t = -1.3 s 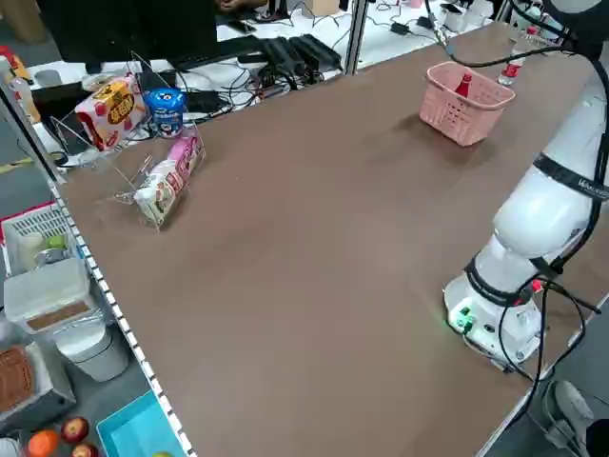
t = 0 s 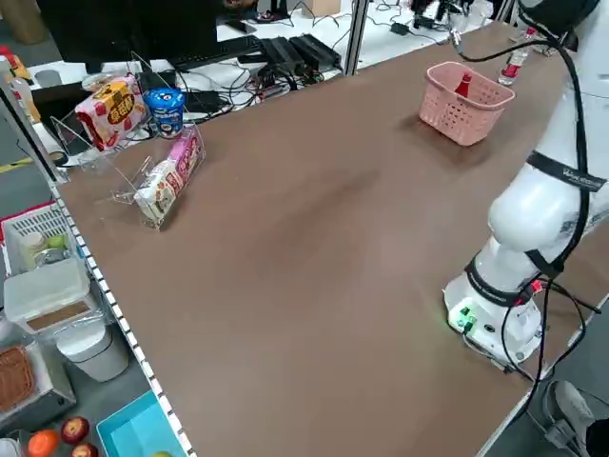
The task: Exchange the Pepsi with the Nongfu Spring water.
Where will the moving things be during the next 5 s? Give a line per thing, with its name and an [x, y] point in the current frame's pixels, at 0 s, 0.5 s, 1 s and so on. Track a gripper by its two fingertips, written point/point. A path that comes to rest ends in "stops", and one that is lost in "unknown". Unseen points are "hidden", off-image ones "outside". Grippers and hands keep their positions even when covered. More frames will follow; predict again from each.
red cola bottle: [460, 100] [460, 100] [460, 100] [460, 100] [460, 100] [460, 100] [460, 100] [460, 100] [460, 88] [462, 58] [393, 46]
left gripper: outside outside [460, 80]/[470, 75] [458, 77]/[471, 71] [457, 76]/[472, 71] [458, 81]/[472, 76] [459, 81]/[471, 77] [461, 82]/[470, 77] [462, 68]/[470, 63] [464, 32]/[471, 29] [392, 16]/[400, 13]
right gripper: outside outside [524, 29]/[539, 33] [524, 29]/[539, 33] [524, 29]/[539, 33] [525, 29]/[538, 33] [526, 29]/[537, 33] [527, 29]/[536, 33] [527, 30]/[536, 32] [527, 30]/[536, 32] [521, 21]/[529, 24]

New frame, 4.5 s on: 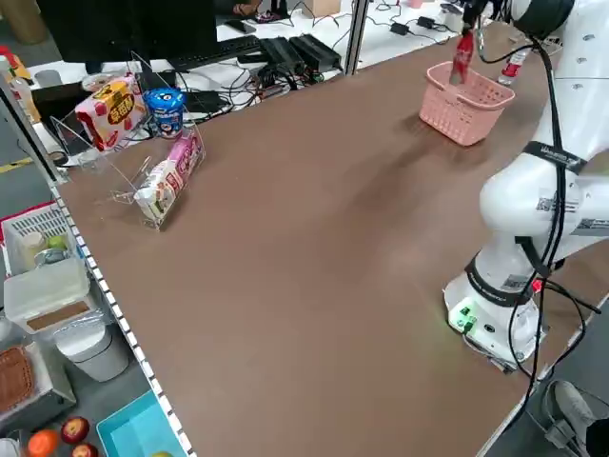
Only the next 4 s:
red cola bottle: [462, 58] [393, 46] [337, 79] [335, 107] [332, 135] [331, 152] stops
clear water bottle with red label: [515, 61] [510, 52] hidden hidden hidden [466, 80] [463, 98] stops
left gripper: [464, 32]/[471, 29] [392, 16]/[400, 13] [335, 45]/[343, 41] [333, 77]/[341, 72] [331, 108]/[339, 103] [328, 128]/[339, 121] [326, 129]/[340, 120] outside outside
right gripper: [527, 30]/[536, 32] [521, 21]/[529, 24] outside outside outside [475, 48]/[484, 51] [471, 68]/[480, 71] stops

